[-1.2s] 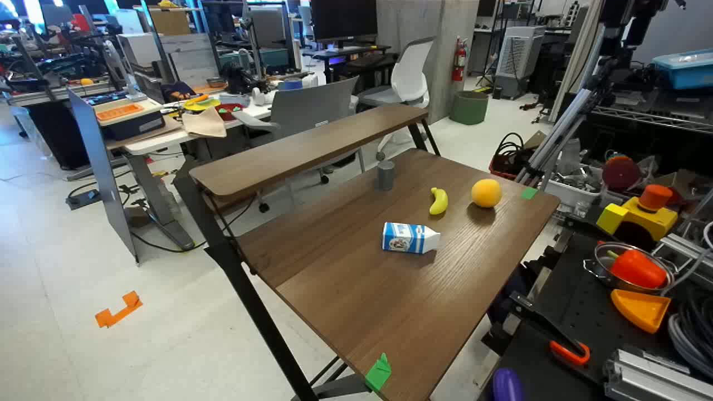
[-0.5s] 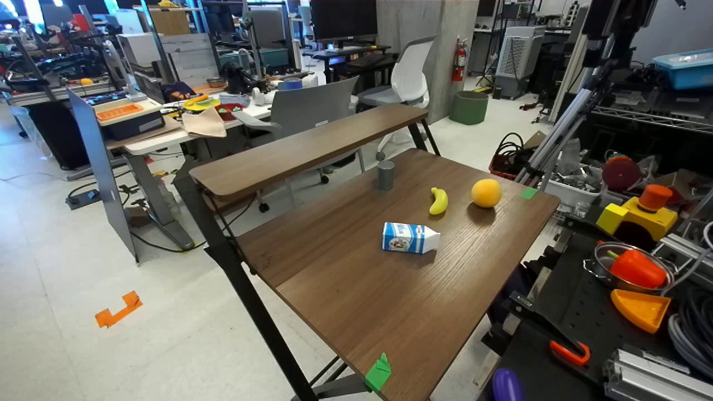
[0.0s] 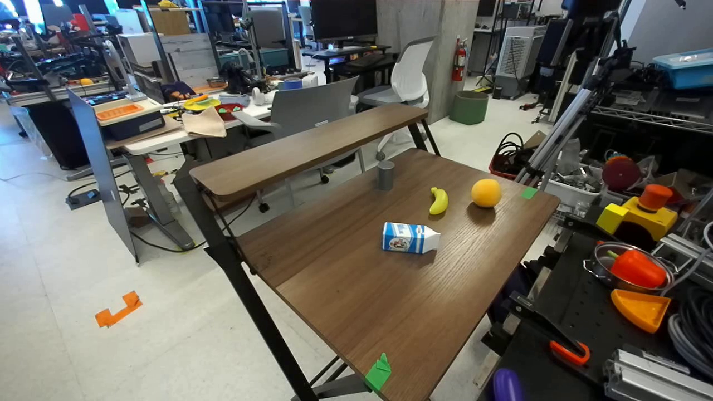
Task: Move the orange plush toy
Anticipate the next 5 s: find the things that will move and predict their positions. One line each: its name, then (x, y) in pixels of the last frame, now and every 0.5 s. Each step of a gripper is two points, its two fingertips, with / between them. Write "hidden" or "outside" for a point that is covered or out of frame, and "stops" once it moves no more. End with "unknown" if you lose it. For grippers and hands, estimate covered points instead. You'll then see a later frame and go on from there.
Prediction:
orange plush ball: (486, 193) (486, 193) (486, 193) (486, 193) (486, 193) (485, 193) (481, 191) (476, 180) (456, 156) (424, 146) (407, 167)
gripper: (573, 84)/(545, 91) (537, 109)/(507, 117) (511, 136)/(482, 146) (504, 154)/(474, 164) (500, 174)/(470, 183) (496, 192)/(468, 200) (483, 201)/(470, 205) (479, 191)/(472, 193) (456, 163)/(448, 166) (421, 152)/(413, 155) (408, 177)/(400, 180)

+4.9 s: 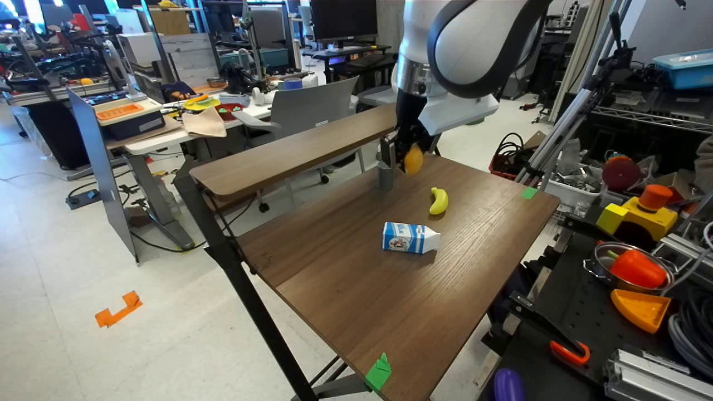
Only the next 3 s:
orange plush ball: (409, 159) (402, 187) (399, 193) stops
gripper: (410, 169)/(402, 173) (404, 195)/(397, 199) (401, 205)/(395, 209) (407, 199)/(389, 210) (418, 185)/(390, 202) (449, 159)/(419, 176) (486, 136)/(457, 154)

